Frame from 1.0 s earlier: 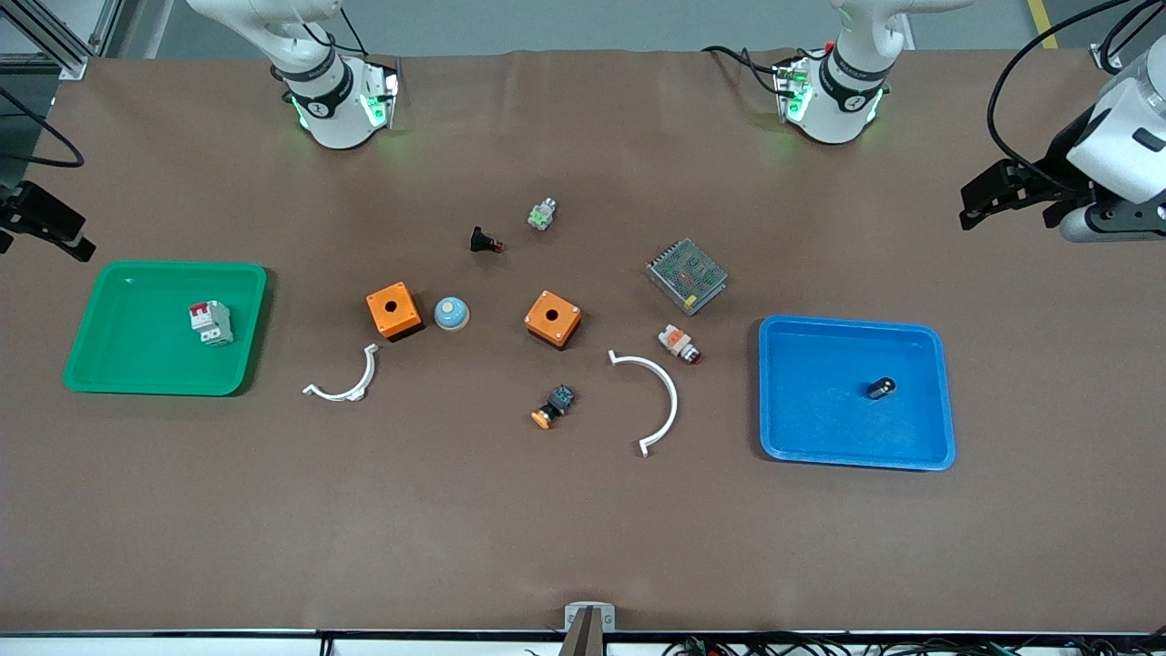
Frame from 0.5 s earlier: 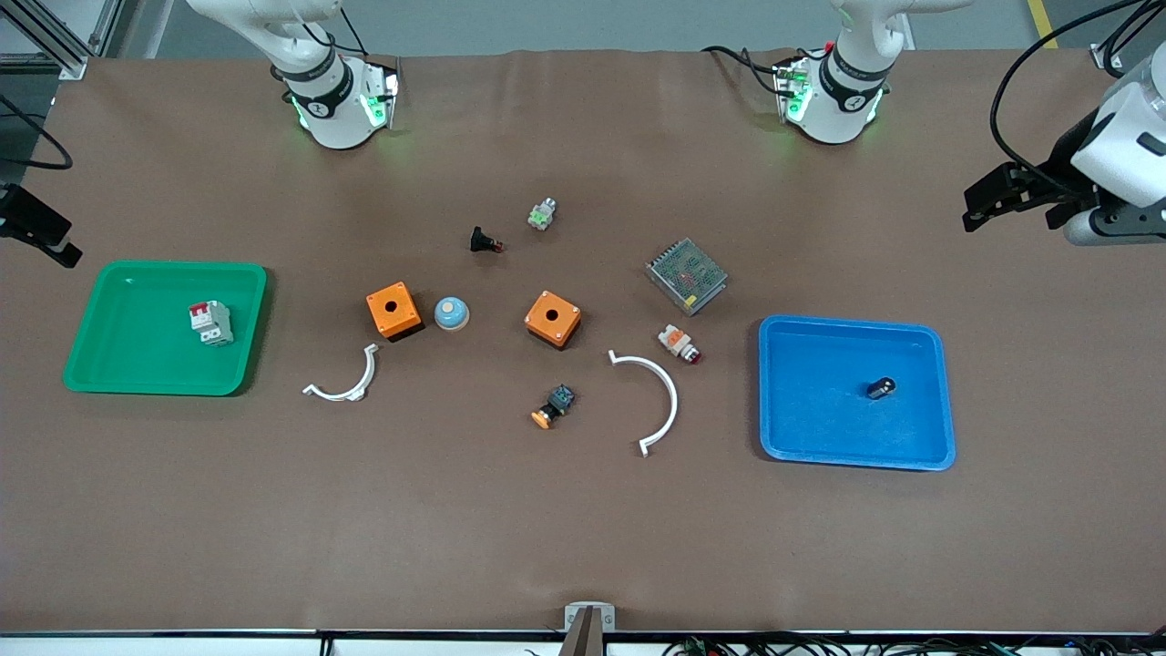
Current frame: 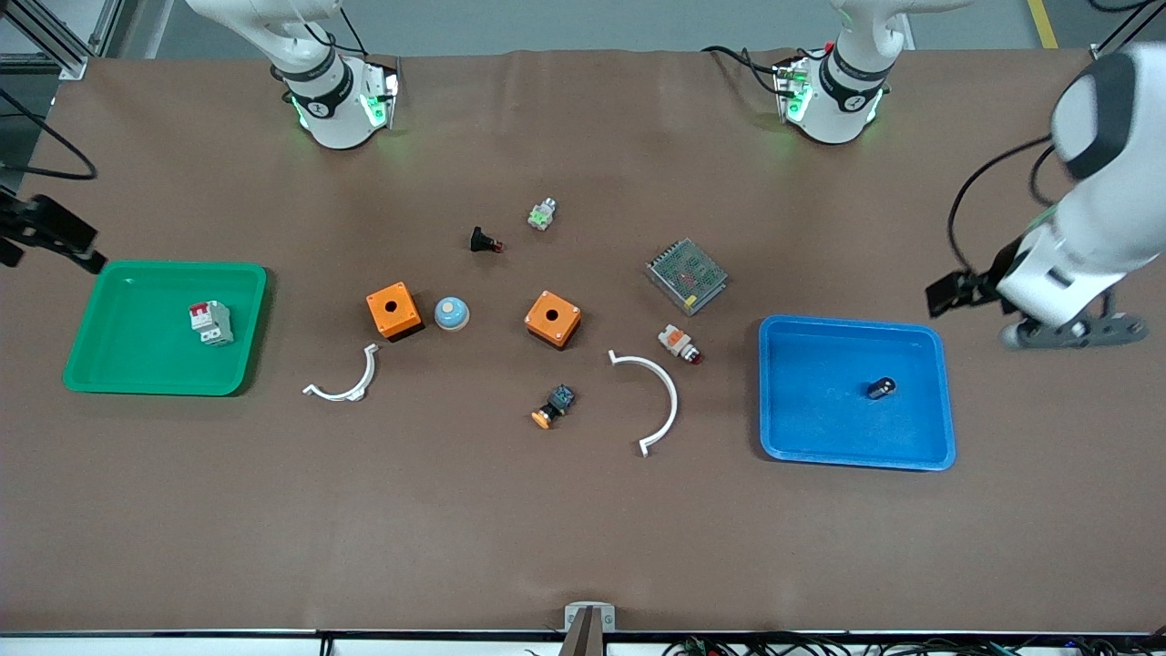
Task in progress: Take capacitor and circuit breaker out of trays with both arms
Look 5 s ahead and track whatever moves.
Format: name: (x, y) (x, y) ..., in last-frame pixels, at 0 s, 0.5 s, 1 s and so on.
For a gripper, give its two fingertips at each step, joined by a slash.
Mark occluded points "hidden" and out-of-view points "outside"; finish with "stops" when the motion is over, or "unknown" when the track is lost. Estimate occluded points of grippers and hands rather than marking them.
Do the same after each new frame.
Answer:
white and red circuit breaker: (211, 323) (211, 323) (211, 323) (211, 326) (208, 332) (215, 357) (332, 379) (397, 383) stops
black cylindrical capacitor: (880, 388) (880, 388) (880, 388) (880, 388) (879, 387) (871, 377) (771, 337) hidden hidden hidden hidden
robot's left gripper: (932, 314)/(998, 311) (881, 383)/(929, 380) (864, 404)/(899, 402) (864, 401)/(896, 399) (866, 395)/(889, 393) (861, 386)/(879, 384) (765, 350)/(784, 347) (645, 301)/(661, 295) (593, 275)/(608, 269) (591, 273)/(605, 267) (582, 294)/(615, 277)
robot's right gripper: (26, 261)/(102, 267) (135, 312)/(193, 318) (166, 324)/(214, 313) (190, 323)/(231, 312) (197, 330)/(215, 324) (205, 354)/(226, 350) (331, 367)/(351, 373) (392, 373)/(409, 383) (347, 381)/(389, 404) (192, 367)/(241, 390) (109, 309)/(172, 318)

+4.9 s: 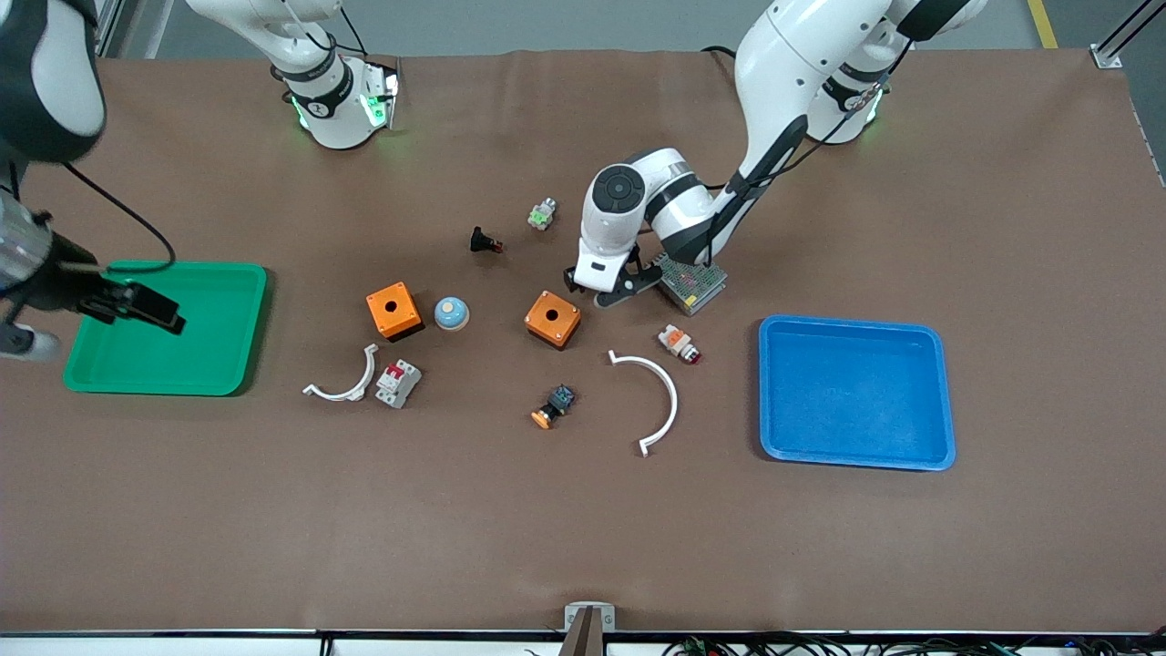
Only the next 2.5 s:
robot's left gripper: (581, 287)/(612, 271) (660, 370)/(708, 342) (813, 376)/(876, 354) (917, 316)/(992, 304) (986, 251)/(1063, 246) (974, 224)/(1051, 221)
robot's right gripper: (119, 319)/(181, 328) (74, 269)/(143, 277) (35, 250)/(108, 261) (22, 237)/(98, 248) stops

